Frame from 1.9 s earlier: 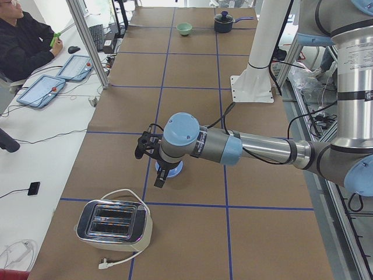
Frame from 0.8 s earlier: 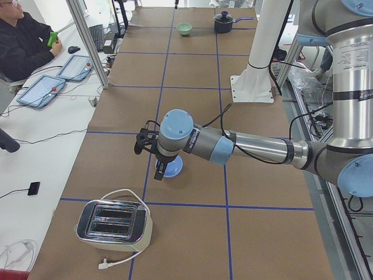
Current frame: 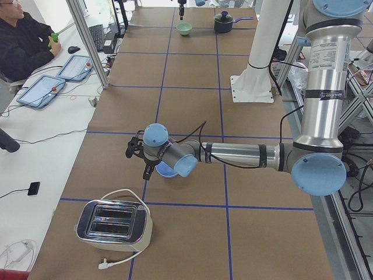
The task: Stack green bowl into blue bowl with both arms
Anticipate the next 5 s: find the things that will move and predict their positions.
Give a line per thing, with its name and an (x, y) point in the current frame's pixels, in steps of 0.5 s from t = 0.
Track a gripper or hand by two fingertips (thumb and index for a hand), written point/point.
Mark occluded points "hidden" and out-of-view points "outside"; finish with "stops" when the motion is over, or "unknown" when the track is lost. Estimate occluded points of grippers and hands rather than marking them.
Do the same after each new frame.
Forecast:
robot's left gripper: (148, 176)/(154, 159) (148, 175)/(154, 160) (148, 176)/(155, 161) (150, 177)/(158, 163) (153, 180)/(160, 165) (158, 185)/(165, 171) (160, 185)/(166, 173) (161, 183)/(166, 173) (162, 182)/(165, 175) (163, 179)/(164, 177) (162, 159)/(162, 158)
robot's right gripper: (181, 21)/(180, 16) (184, 24)/(183, 20) (187, 25)/(186, 20) (188, 25)/(186, 20) (187, 25)/(186, 20) (186, 25)/(185, 20) (185, 25)/(184, 21) (184, 26)/(183, 23) (184, 25)/(184, 24) (183, 25)/(183, 25) (180, 26)/(180, 25)

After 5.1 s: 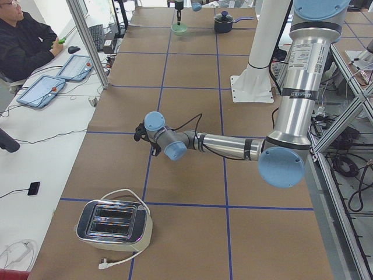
green bowl: (179, 29) (172, 30) (167, 33) (166, 37) (165, 38) (164, 40) (165, 40) (167, 43) (172, 54) (178, 62) (185, 68)
blue bowl: hidden hidden (172, 91) (182, 83) (185, 83) (187, 82) stops
hand on the right: (57, 38)/(62, 43) (57, 40)/(63, 44) (58, 42)/(64, 45) (61, 42)/(67, 46) (66, 43)/(75, 47) (71, 44)/(81, 47) stops
robot's left gripper: (159, 151)/(160, 150) (160, 119)/(160, 119) (174, 101)/(174, 100) (183, 90)/(183, 89) (186, 90)/(186, 89) (186, 91)/(186, 90) (186, 92)/(187, 88) (184, 93)/(185, 82) (165, 109)/(169, 96) (140, 139)/(148, 124) (123, 165)/(134, 149)
robot's right gripper: (178, 26)/(178, 25) (169, 26)/(170, 26) (169, 31)/(169, 31) (167, 33)/(167, 33) (166, 35)/(166, 35) (165, 36)/(165, 36) (165, 36)/(166, 36) (166, 38)/(166, 38) (172, 51)/(172, 50) (179, 60)/(179, 60) (187, 66)/(187, 66)

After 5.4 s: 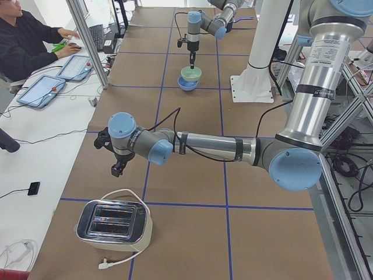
green bowl: (191, 73) (191, 75) (190, 76) (188, 78) (187, 78) (186, 78) (187, 80) stops
hand on the right: (71, 44)/(82, 47) (71, 44)/(82, 47) (71, 44)/(82, 47) (71, 44)/(82, 47) (71, 44)/(82, 47) (71, 44)/(81, 47) (71, 44)/(81, 47) (70, 43)/(79, 46) (67, 42)/(75, 45) (63, 42)/(69, 46) (60, 43)/(65, 46)
hand on the left: (71, 38)/(79, 37) (74, 39)/(82, 39) (76, 40)/(82, 41) (49, 41)/(58, 41) outside outside outside outside outside outside outside
robot's left gripper: (120, 173)/(132, 156) (121, 175)/(133, 158) (122, 177)/(134, 160) (123, 178)/(134, 161) (123, 178)/(134, 161) (123, 178)/(135, 161) (123, 178)/(135, 161) (123, 178)/(135, 161) (124, 179)/(135, 161) (123, 181)/(135, 164) (123, 182)/(134, 164)
robot's right gripper: (191, 69)/(191, 69) (192, 71)/(192, 71) (190, 72)/(190, 71) (187, 72)/(187, 72) (186, 73)/(186, 72) (186, 73)/(186, 73) (185, 74)/(185, 72) (182, 72)/(182, 67) (169, 58)/(170, 52) (161, 35)/(161, 30) (159, 21)/(159, 17)

